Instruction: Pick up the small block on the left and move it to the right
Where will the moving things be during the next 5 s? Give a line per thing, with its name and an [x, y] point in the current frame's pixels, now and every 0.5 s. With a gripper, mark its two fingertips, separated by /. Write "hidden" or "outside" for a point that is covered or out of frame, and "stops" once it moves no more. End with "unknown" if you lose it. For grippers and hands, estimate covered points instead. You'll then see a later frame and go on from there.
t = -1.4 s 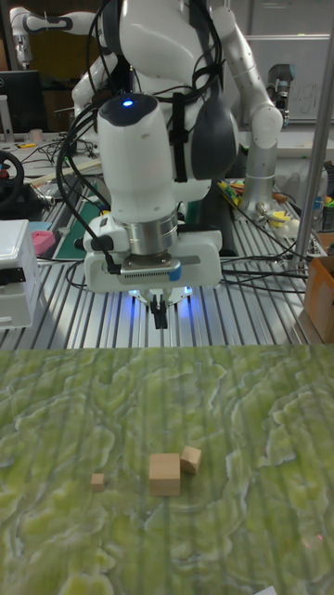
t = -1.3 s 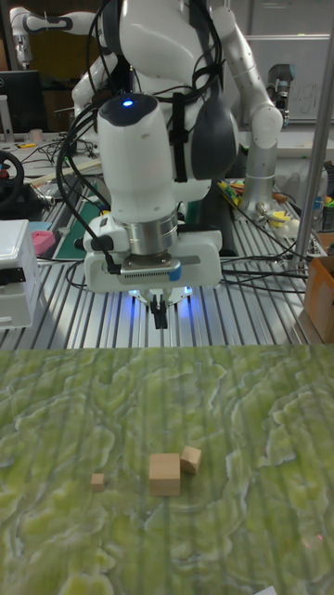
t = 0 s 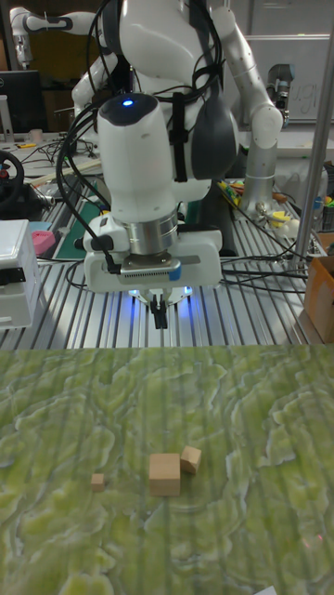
gripper: [158, 327]/[164, 327] [158, 327]/[164, 327] [158, 327]/[164, 327] [158, 327]/[164, 327] [158, 327]/[164, 327] [158, 327]/[164, 327] [158, 327]/[164, 327] [152, 332]/[159, 331] [143, 339]/[149, 339] [132, 344]/[138, 344] [120, 348]/[127, 348]

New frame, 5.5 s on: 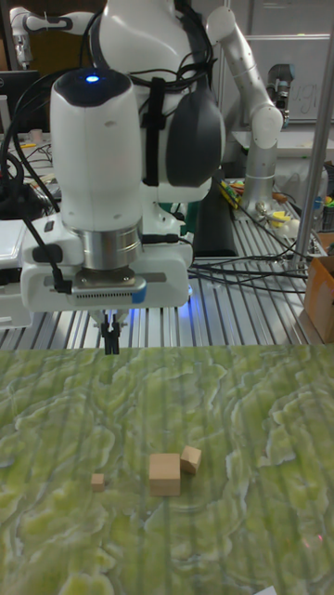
gripper: [109, 353]/[116, 353] [99, 361]/[116, 361] [87, 371]/[116, 371] [75, 380]/[117, 381] [63, 390]/[117, 391] [51, 400]/[117, 400] [52, 420]/[118, 419] [56, 451]/[121, 450] [58, 469]/[119, 467] [60, 488]/[117, 486] [62, 482]/[119, 480]

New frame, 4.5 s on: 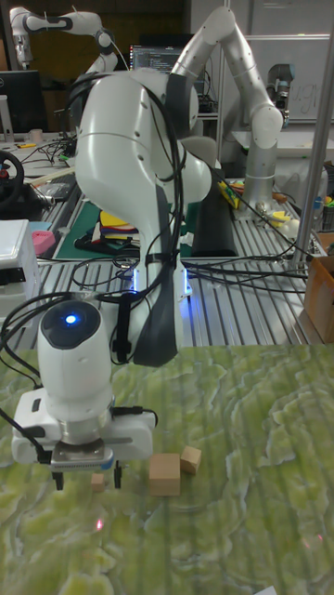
gripper: [60, 488]/[117, 486] [62, 482]/[119, 480] [64, 482]/[120, 479] [64, 481]/[120, 479] [65, 481]/[121, 479] [65, 480]/[121, 479] [66, 483]/[122, 481] [66, 486]/[122, 484] [67, 486]/[121, 484] [72, 486]/[116, 484] [81, 486]/[108, 484]

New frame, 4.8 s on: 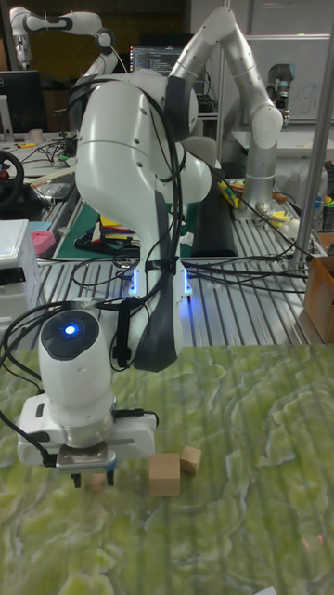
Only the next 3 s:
small wooden cube: [98, 483] [95, 483] [94, 484] [95, 470] [95, 453] [130, 425] [160, 415]
gripper: [78, 486]/[111, 484] [86, 486]/[104, 485] [87, 486]/[102, 485] [87, 472]/[102, 471] [87, 454]/[102, 454] [122, 425]/[138, 427] [152, 415]/[167, 418]

